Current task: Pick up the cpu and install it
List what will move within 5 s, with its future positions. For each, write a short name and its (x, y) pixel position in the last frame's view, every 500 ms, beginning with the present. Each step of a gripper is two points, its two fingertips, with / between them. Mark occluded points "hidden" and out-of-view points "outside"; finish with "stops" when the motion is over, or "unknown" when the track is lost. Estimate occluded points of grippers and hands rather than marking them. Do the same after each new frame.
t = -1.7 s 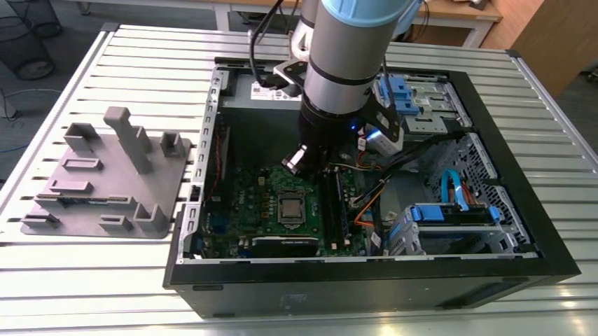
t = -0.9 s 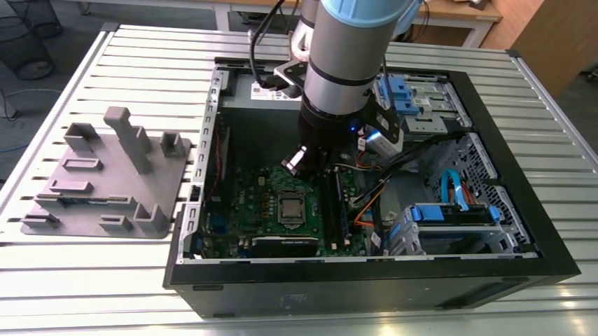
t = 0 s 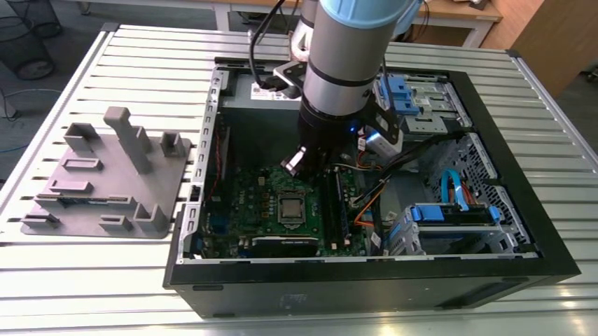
gripper: (314, 188)/(314, 188) (314, 190)/(314, 190) (313, 191)/(313, 191) (312, 191)/(312, 192) (311, 194)/(311, 194) (311, 194)/(311, 194) (312, 196)/(311, 196) (312, 198)/(312, 199) (312, 201)/(312, 201) stops

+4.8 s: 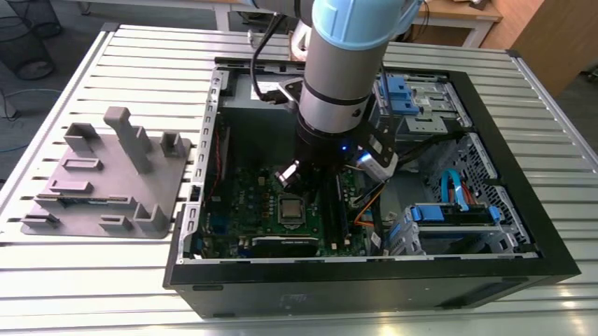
gripper: (312, 204)/(312, 204) (312, 207)/(312, 207) (312, 209)/(312, 209) (312, 211)/(312, 211) (313, 211)/(312, 211) (313, 212)/(312, 212) (313, 213)/(312, 213) (314, 215)/(313, 215) stops

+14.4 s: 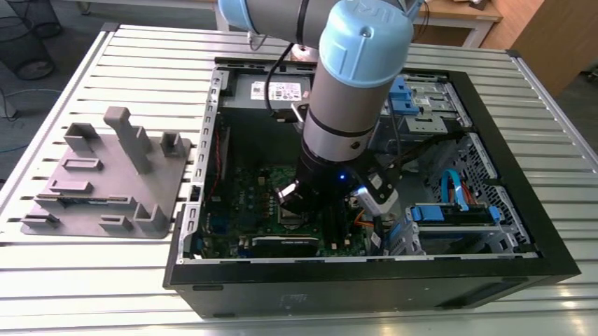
gripper: (314, 224)/(314, 224) (314, 227)/(314, 227) (316, 228)/(315, 228) (316, 228)/(316, 228) (318, 228)/(317, 229) (318, 228)/(317, 228) (319, 225)/(318, 225) (319, 222)/(319, 222) (317, 217)/(316, 217) (310, 210)/(309, 210) (300, 209)/(300, 209)

